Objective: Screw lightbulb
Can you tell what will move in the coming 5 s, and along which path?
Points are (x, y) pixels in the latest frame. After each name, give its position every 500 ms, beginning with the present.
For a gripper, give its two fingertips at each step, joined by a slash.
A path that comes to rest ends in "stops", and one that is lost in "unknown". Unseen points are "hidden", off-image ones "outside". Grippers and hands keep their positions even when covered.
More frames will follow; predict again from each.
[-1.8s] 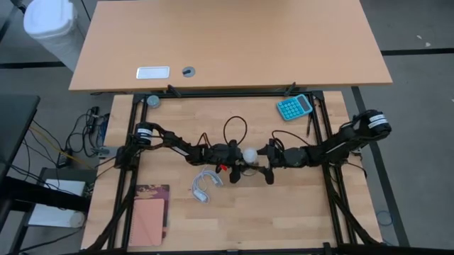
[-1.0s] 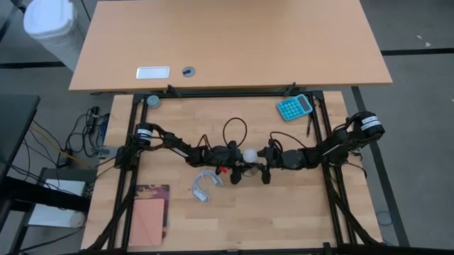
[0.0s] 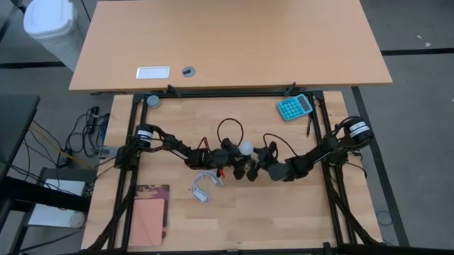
white lightbulb: (245, 149) (245, 148) (247, 156) (249, 166) (249, 168) (248, 169) (248, 170) (247, 171) (246, 166) (246, 160) (246, 156)
white round lamp socket: (246, 163) (245, 161) (247, 168) (248, 176) (247, 179) (246, 181) (246, 183) (245, 184) (245, 179) (245, 173) (245, 170)
robot's left gripper: (246, 149)/(250, 156) (245, 148)/(249, 155) (246, 153)/(249, 160) (249, 170)/(249, 178) (249, 172)/(248, 180) (249, 176)/(247, 184) (249, 178)/(246, 185) (249, 176)/(247, 184) (250, 168)/(249, 176) (248, 158)/(250, 165) (245, 153)/(249, 160)
robot's right gripper: (244, 155)/(248, 149) (243, 154)/(248, 148) (243, 162)/(252, 149) (258, 172)/(259, 158) (248, 177)/(247, 163) (246, 181)/(242, 167) (246, 180)/(242, 170) (245, 179)/(243, 171) (245, 175)/(245, 167) (244, 166)/(247, 158) (241, 159)/(246, 153)

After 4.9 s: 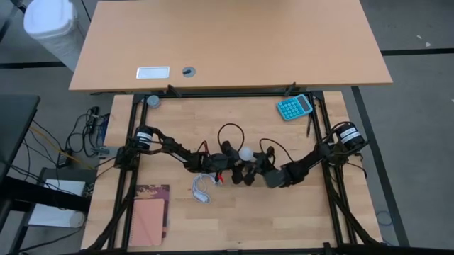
white lightbulb: (245, 155) (247, 161) (249, 167) (249, 166) (249, 166) (250, 164) (251, 159) stops
white round lamp socket: (245, 169) (246, 174) (247, 178) (247, 178) (247, 178) (248, 177) (248, 171) stops
robot's left gripper: (245, 153)/(249, 160) (247, 155)/(250, 163) (250, 171)/(249, 179) (248, 178)/(245, 186) (249, 175)/(247, 183) (249, 166)/(249, 174) (248, 159)/(250, 166) (248, 158)/(250, 166) (248, 159)/(250, 167) (248, 159)/(250, 167) (248, 162)/(249, 172)
robot's right gripper: (241, 159)/(246, 153) (242, 164)/(247, 155) (252, 175)/(253, 161) (247, 179)/(244, 167) (246, 176)/(244, 167) (245, 171)/(245, 162) (247, 163)/(249, 156) (245, 164)/(248, 155) (246, 166)/(250, 156) (248, 165)/(252, 155) (250, 165)/(254, 154)

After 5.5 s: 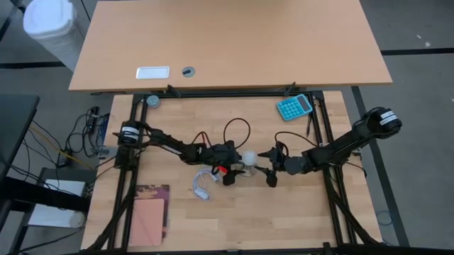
robot's right gripper: (255, 167)/(258, 155) (248, 168)/(252, 157) (248, 168)/(251, 157) (260, 176)/(263, 165) (269, 175)/(272, 163) (264, 169)/(268, 157) (254, 169)/(258, 158) (247, 165)/(251, 154) (251, 162)/(256, 151) (249, 165)/(253, 153) (244, 164)/(247, 156)

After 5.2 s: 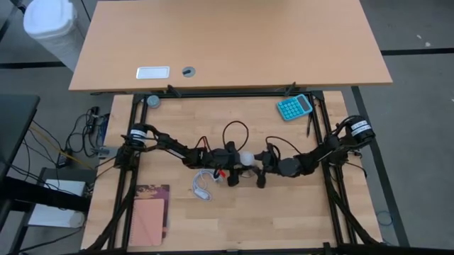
robot's left gripper: (248, 161)/(249, 170) (250, 169)/(248, 178) (249, 169)/(248, 178) (248, 163)/(249, 171) (247, 157)/(249, 166) (246, 156)/(249, 164) (247, 159)/(249, 168) (249, 171)/(248, 180) (250, 171)/(248, 180) (249, 164)/(249, 173) (247, 158)/(249, 166)
robot's right gripper: (245, 165)/(247, 157) (248, 174)/(246, 166) (251, 172)/(249, 162) (249, 171)/(252, 160) (243, 162)/(250, 152) (243, 158)/(249, 150) (244, 160)/(247, 154) (248, 174)/(247, 167) (247, 175)/(244, 166) (251, 171)/(251, 159) (249, 166)/(254, 155)

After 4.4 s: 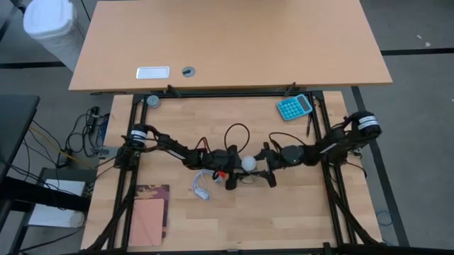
white lightbulb: (248, 164) (247, 158) (246, 155) (246, 155) (246, 155) (246, 156) (248, 162) (250, 170) (248, 169) (247, 164) (247, 164)
white round lamp socket: (247, 176) (246, 170) (245, 167) (245, 167) (245, 167) (245, 168) (246, 174) (248, 181) (247, 180) (247, 175) (246, 174)
robot's left gripper: (249, 165)/(249, 174) (247, 159)/(249, 168) (245, 156)/(248, 164) (245, 156)/(248, 164) (245, 157)/(248, 166) (245, 157)/(248, 166) (247, 164)/(248, 172) (249, 173)/(248, 182) (249, 171)/(248, 180) (246, 164)/(246, 174) (247, 164)/(247, 174)
robot's right gripper: (250, 173)/(248, 161) (249, 167)/(254, 156) (242, 162)/(249, 153) (242, 158)/(248, 151) (240, 160)/(246, 152) (240, 159)/(245, 151) (241, 165)/(244, 157) (245, 179)/(243, 171) (244, 176)/(241, 168) (243, 171)/(242, 160) (250, 171)/(250, 160)

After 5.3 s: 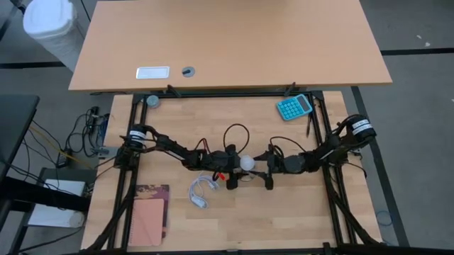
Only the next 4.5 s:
robot's right gripper: (250, 171)/(251, 159) (246, 170)/(248, 159) (242, 166)/(246, 157) (243, 167)/(246, 158) (242, 167)/(244, 158) (242, 168)/(243, 160) (244, 174)/(242, 167) (244, 171)/(241, 161) (253, 173)/(252, 161) (258, 172)/(260, 161)

